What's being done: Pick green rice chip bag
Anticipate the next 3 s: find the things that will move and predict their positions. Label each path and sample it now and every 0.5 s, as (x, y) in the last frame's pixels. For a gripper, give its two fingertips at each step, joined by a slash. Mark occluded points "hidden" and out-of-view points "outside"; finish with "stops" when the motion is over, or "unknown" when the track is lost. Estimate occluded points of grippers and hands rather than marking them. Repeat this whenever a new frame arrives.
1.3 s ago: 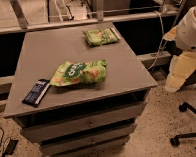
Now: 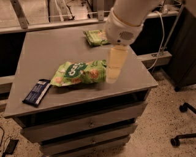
green rice chip bag: (80, 73) (80, 73) (80, 73) (80, 73) (80, 73) (79, 70) (81, 66)
robot gripper: (111, 82)/(110, 36) (86, 85)/(85, 39) (75, 88)/(75, 44) (81, 87)/(81, 52) (86, 86)/(87, 59) (86, 78)/(87, 66) (86, 69)/(86, 63)

